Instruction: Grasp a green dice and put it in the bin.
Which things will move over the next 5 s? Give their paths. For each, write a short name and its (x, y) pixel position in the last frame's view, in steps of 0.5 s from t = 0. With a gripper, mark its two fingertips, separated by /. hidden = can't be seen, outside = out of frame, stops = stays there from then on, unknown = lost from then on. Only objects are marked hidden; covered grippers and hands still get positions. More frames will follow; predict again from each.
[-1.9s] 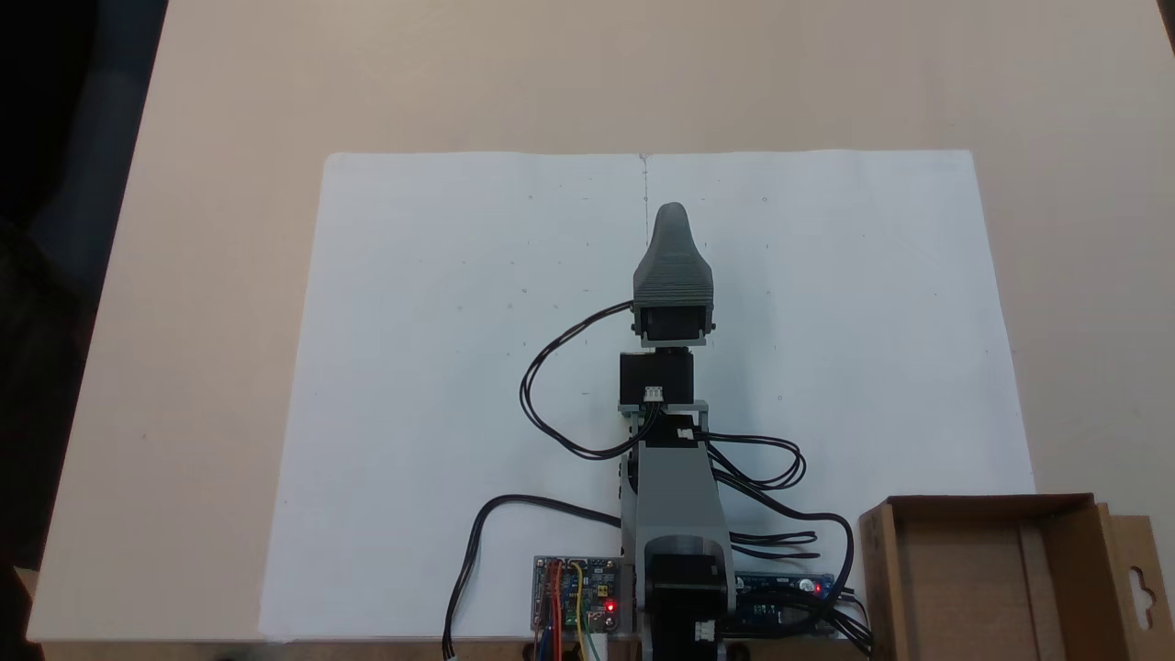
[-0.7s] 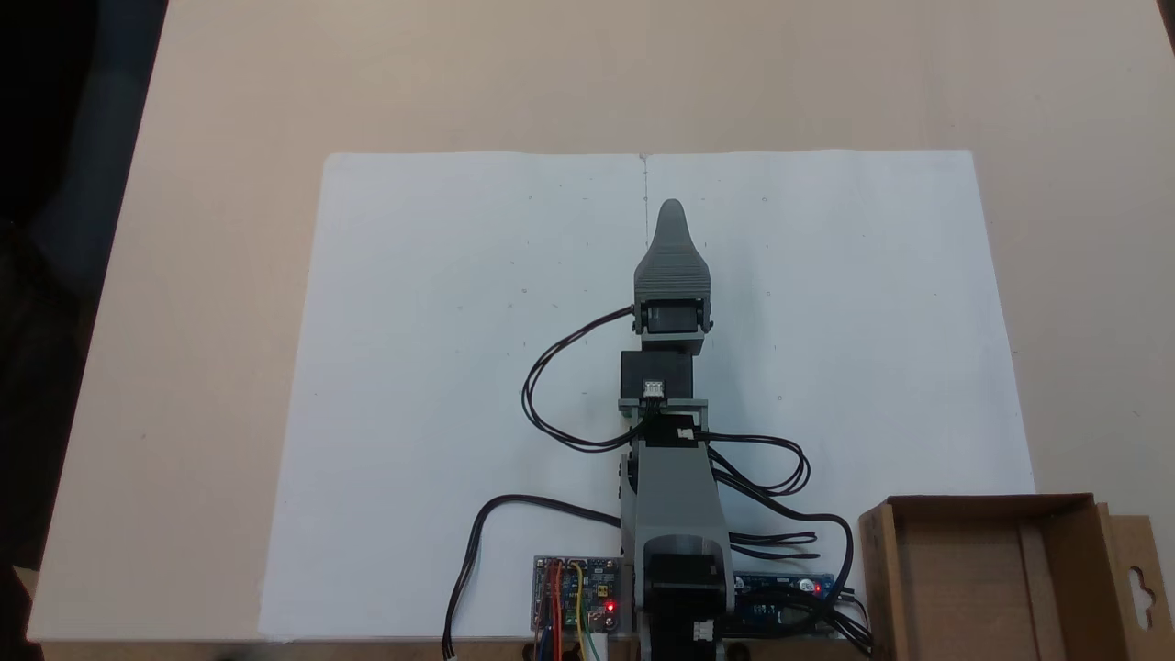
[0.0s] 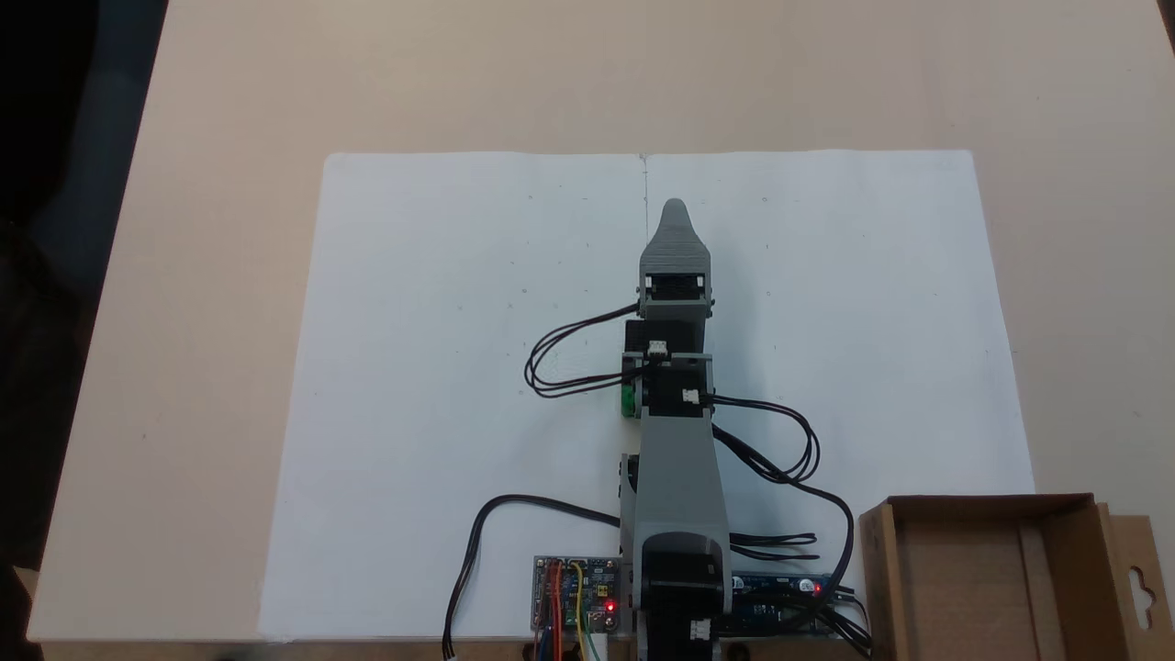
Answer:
gray robot gripper: (674, 200)/(674, 217) (678, 209)/(676, 229) (670, 244)/(670, 287) (662, 279)/(664, 345) (655, 300)/(659, 376) (656, 326)/(659, 401) (659, 339)/(661, 413) (658, 346)/(661, 419) (655, 352)/(659, 423) (651, 356)/(656, 424) (647, 359)/(654, 424)

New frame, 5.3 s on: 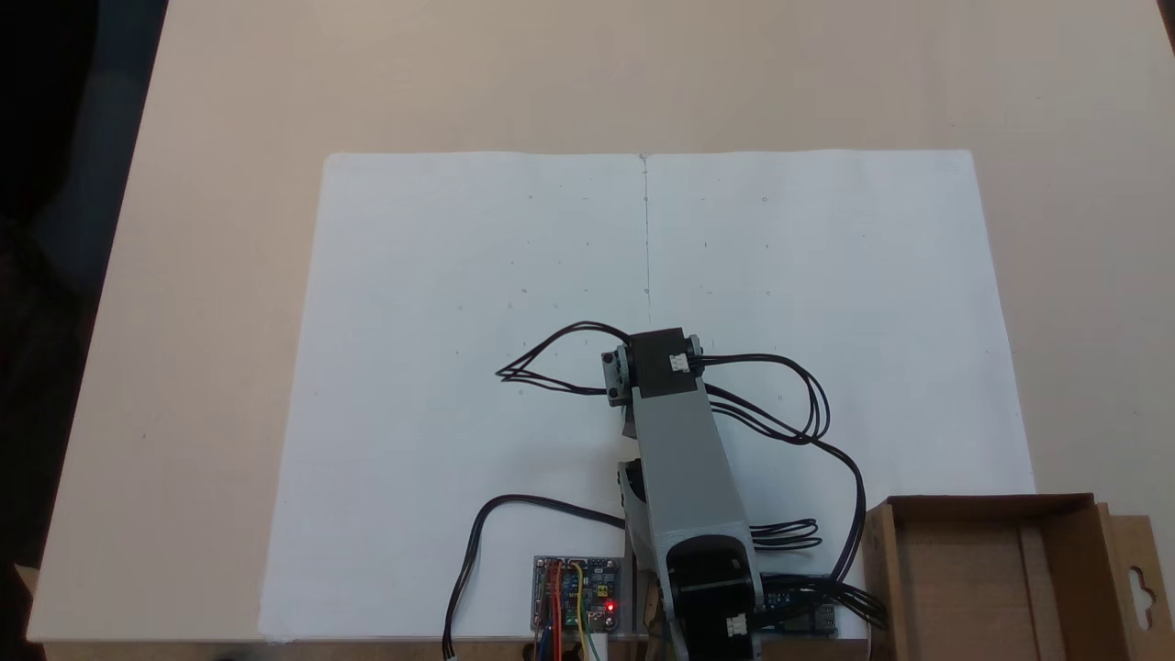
gray robot gripper: (644, 360)/(652, 424) (640, 359)/(649, 422) (636, 358)/(647, 421) (637, 361)/(647, 420) (639, 364)/(648, 419) (641, 369)/(648, 418) (643, 375)/(648, 417) (647, 372)/(652, 415) (713, 319)/(707, 359) (878, 249)/(851, 280) (1064, 386)/(1022, 396)

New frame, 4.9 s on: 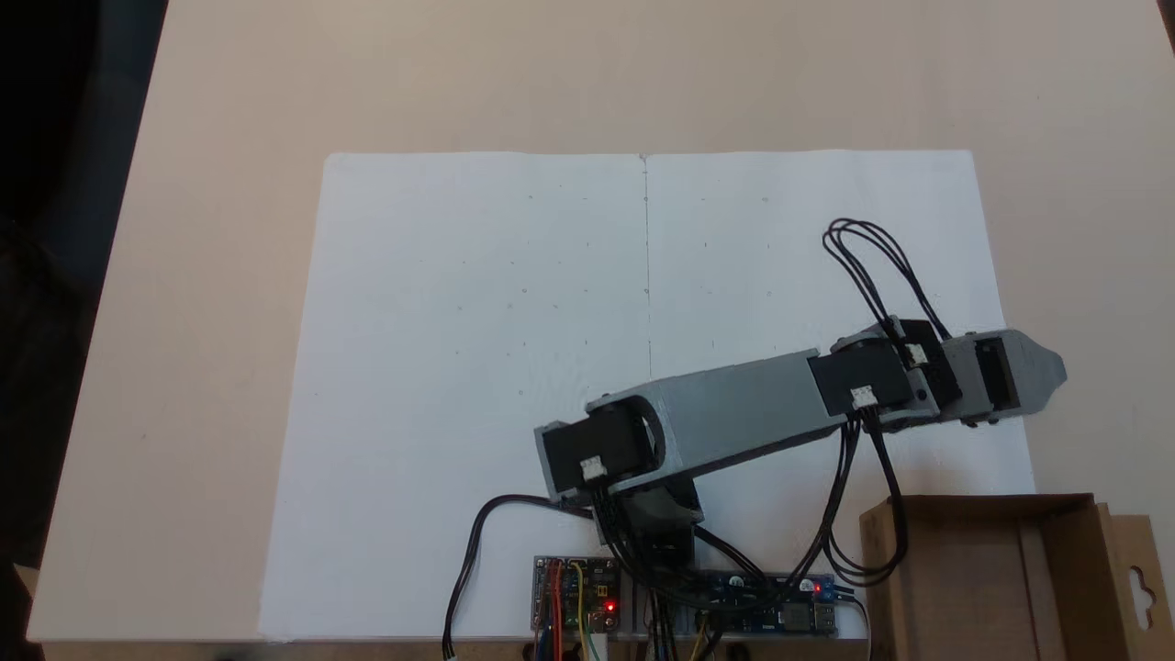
green dice: hidden hidden (1034, 617) (1025, 624) (1012, 635) (998, 646) stops
gray robot gripper: (1063, 369)/(1024, 380) (1068, 455)/(1014, 458) (1074, 542)/(1003, 536) (1010, 468)/(948, 466) (900, 287)/(862, 297) (789, 106)/(777, 128) (703, 118)/(700, 138) (669, 170)/(669, 187) (668, 217)/(668, 231) (675, 204)/(673, 219) (678, 202)/(676, 217)

